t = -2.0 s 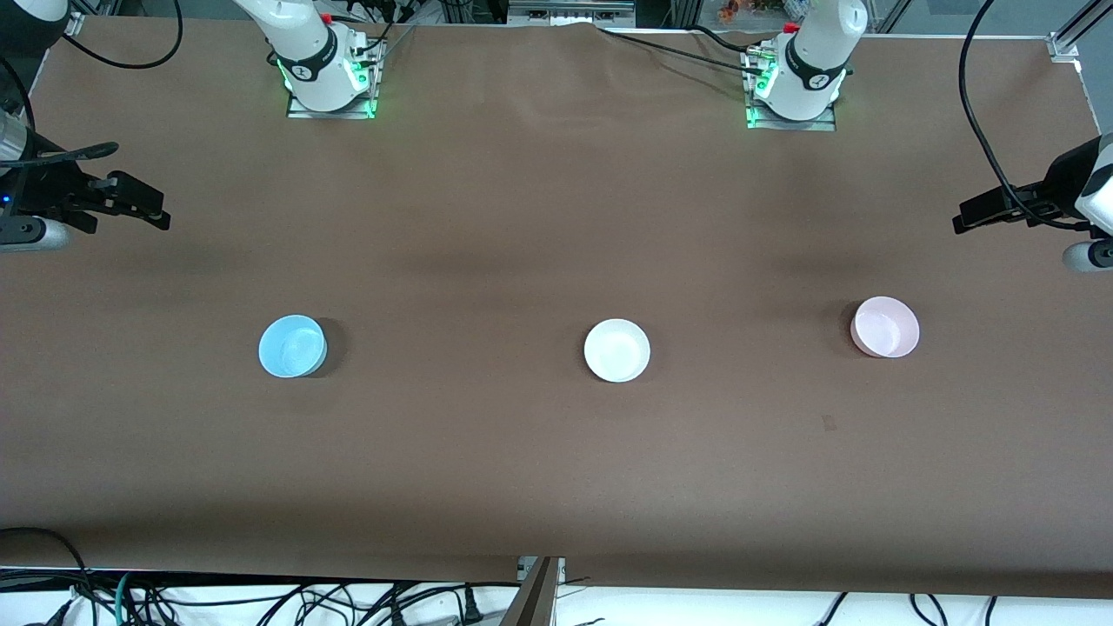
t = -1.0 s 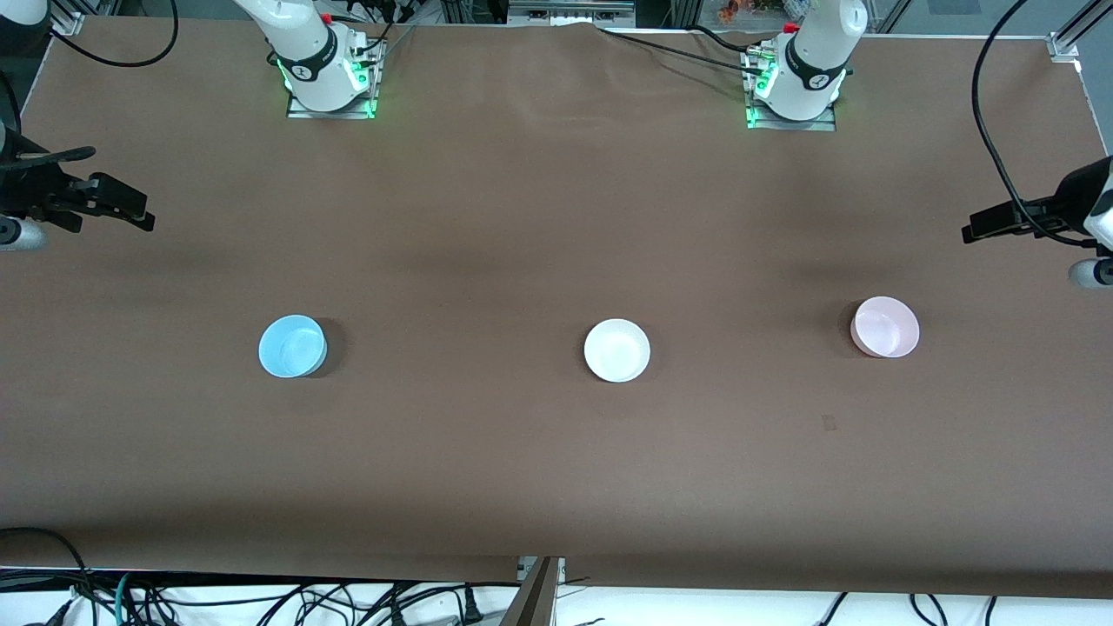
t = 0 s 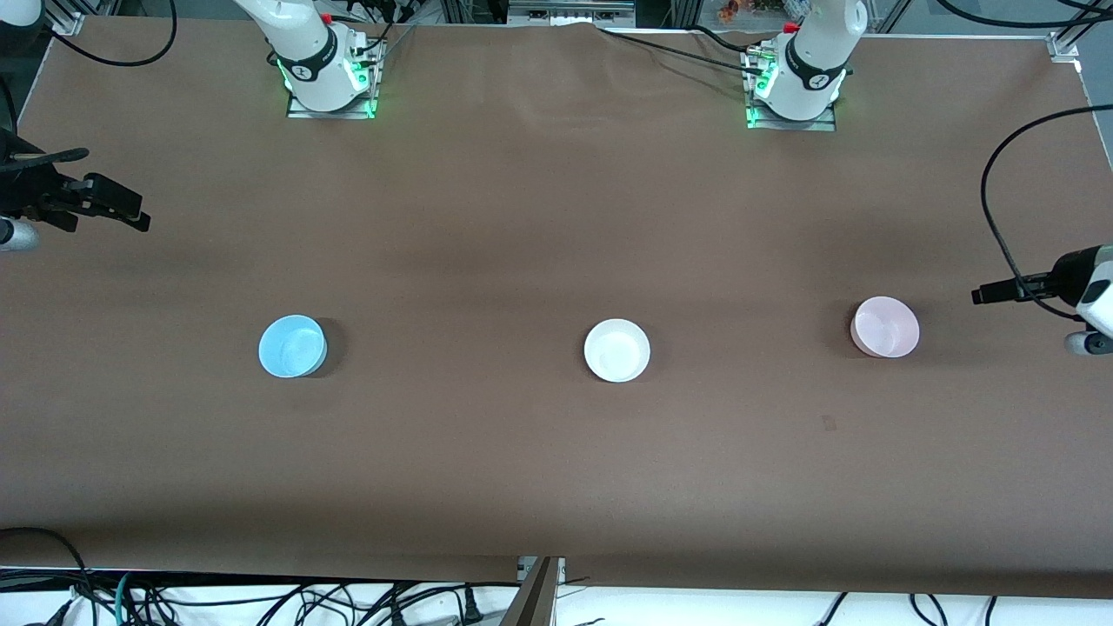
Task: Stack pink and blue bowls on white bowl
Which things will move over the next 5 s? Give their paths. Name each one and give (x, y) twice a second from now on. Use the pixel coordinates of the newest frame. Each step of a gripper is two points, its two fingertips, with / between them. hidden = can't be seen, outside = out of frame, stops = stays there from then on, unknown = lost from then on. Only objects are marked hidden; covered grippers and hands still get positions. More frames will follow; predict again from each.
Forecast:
pink bowl: (885, 327) (885, 327) (885, 327) (885, 327) (886, 326) (883, 330) (829, 340) (708, 346) (628, 329) (618, 330) (611, 331)
robot's left gripper: (975, 298)/(1029, 291) (939, 315)/(984, 307) (909, 325)/(950, 324) (902, 323)/(939, 328) (903, 327)/(921, 329) (909, 329)/(911, 329) (863, 352)/(864, 352) (729, 341)/(730, 341) (651, 324)/(652, 324) (637, 332)/(639, 332) (632, 328)/(634, 328)

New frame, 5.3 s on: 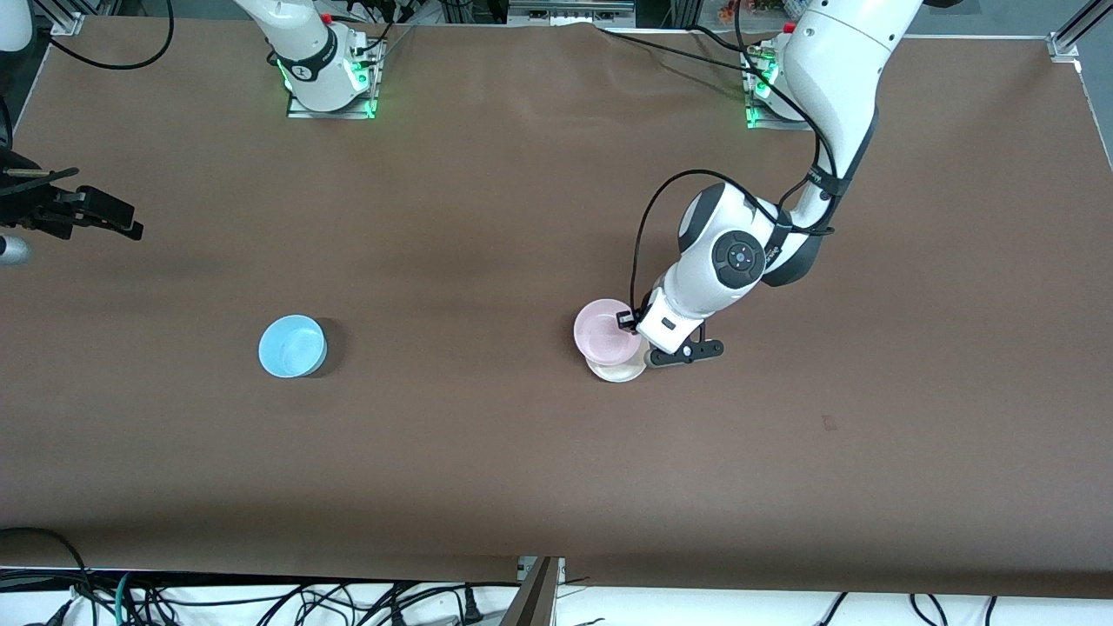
robot's left gripper: (632, 328)/(634, 328) (635, 329)/(636, 329) (640, 334)/(641, 334) (644, 337)/(646, 337) (641, 343)/(644, 343) (632, 349)/(665, 345) (713, 357)/(759, 350) (857, 338)/(912, 326) (957, 267)/(1019, 253) (979, 243)/(1047, 231) (956, 247)/(1023, 238)
robot's right gripper: (72, 232)/(137, 233) (72, 232)/(137, 233) (72, 232)/(137, 233) (72, 232)/(137, 233) (72, 232)/(137, 233) (72, 233)/(137, 233) (91, 260)/(152, 260) (168, 339)/(221, 337) (197, 363)/(245, 363) (226, 371)/(269, 371) (243, 360)/(284, 361)

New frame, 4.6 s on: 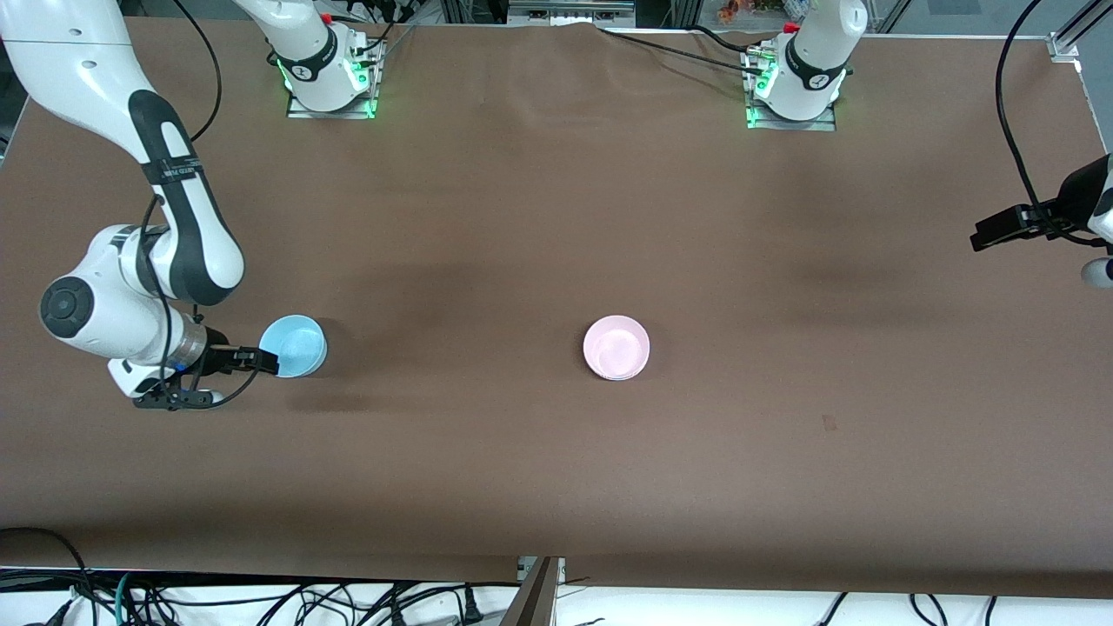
blue bowl: (292, 346) (292, 346) (292, 346) (292, 346) (292, 346) (292, 346) (291, 346) (287, 344) (284, 343) (334, 341) (449, 331)
robot's left gripper: (975, 243)/(1042, 232) (952, 247)/(1019, 238) (956, 250)/(1024, 242) stops
robot's right gripper: (231, 368)/(274, 369) (244, 359)/(285, 359) (248, 351)/(289, 351) (234, 344)/(276, 342) (237, 343)/(277, 341) (242, 345)/(274, 343) (249, 345)/(269, 344) (258, 345)/(261, 345) (251, 349)/(252, 349) (285, 344)/(286, 344) (417, 324)/(418, 325)

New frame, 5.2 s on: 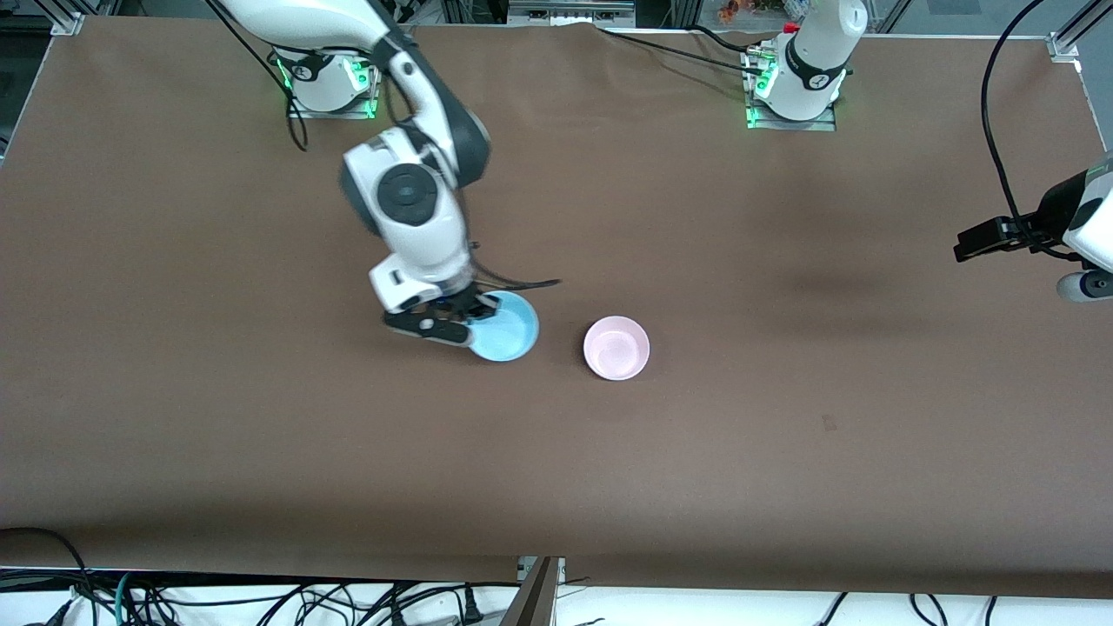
blue bowl: (501, 325) (579, 329) (619, 339) (619, 343) stops
robot's right gripper: (463, 320)/(465, 320) (548, 319)/(549, 320) (586, 329)/(587, 329) (586, 338)/(587, 338) (588, 340)/(589, 340) (592, 339)/(593, 340) (582, 344)/(590, 347) (557, 351)/(577, 358) (445, 330)/(470, 337) (259, 269)/(297, 273) (145, 236)/(193, 242)

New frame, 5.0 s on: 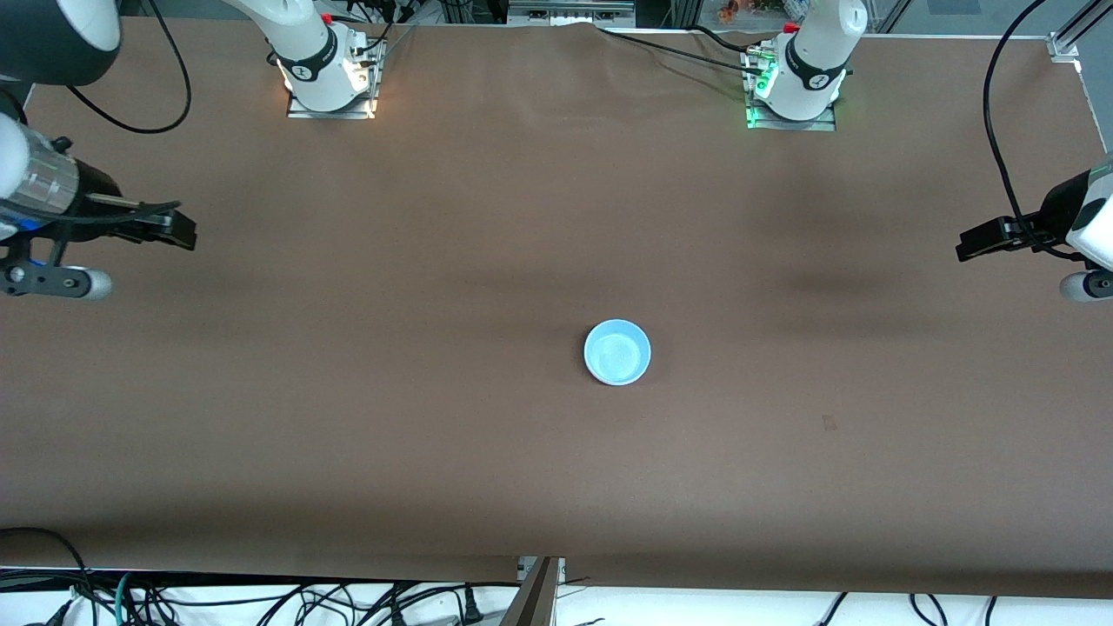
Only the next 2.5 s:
robot's right gripper: (142, 235)/(189, 241) (134, 218)/(179, 224) (142, 189)/(185, 194) (90, 187)/(148, 194) (62, 202)/(129, 211) (63, 211)/(131, 221)

